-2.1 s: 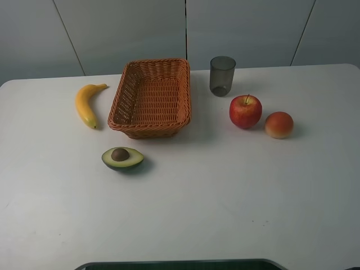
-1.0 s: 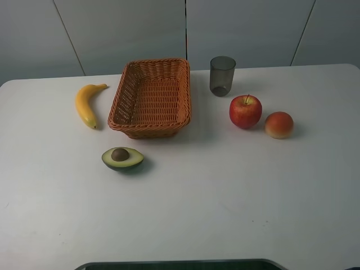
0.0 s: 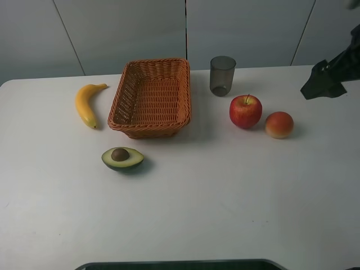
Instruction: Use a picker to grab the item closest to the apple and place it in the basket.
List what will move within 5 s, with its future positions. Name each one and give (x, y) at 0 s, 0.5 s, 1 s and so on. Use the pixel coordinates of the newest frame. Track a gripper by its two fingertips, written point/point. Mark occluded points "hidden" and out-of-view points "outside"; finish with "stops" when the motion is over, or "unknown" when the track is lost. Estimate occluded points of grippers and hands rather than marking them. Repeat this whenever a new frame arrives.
orange-red peach: (279, 125) (279, 125) (279, 125) (279, 126) (278, 127) (278, 128) (278, 129) (280, 99) (237, 67) (164, 67) (154, 86)
black robot gripper: (304, 97)/(335, 94) (284, 126)/(300, 117) (272, 134)/(288, 122) (267, 142)/(284, 126) (268, 144)/(285, 127) (270, 143)/(285, 127) (271, 141)/(285, 127) (269, 112)/(287, 99) (221, 78)/(244, 65) (149, 78)/(168, 65) (138, 96)/(159, 83)

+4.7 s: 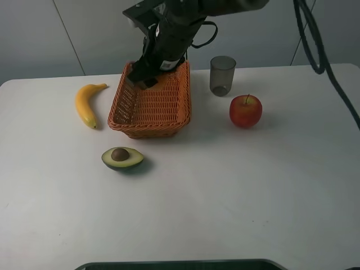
orange-red peach: (154, 78) (153, 91) (141, 104) (136, 104) stops
black robot gripper: (138, 88)/(159, 76) (138, 100)/(160, 87) (137, 101)/(175, 79) (145, 79)/(183, 61) (235, 76)/(281, 70) (322, 80)/(352, 78) outside outside outside outside outside

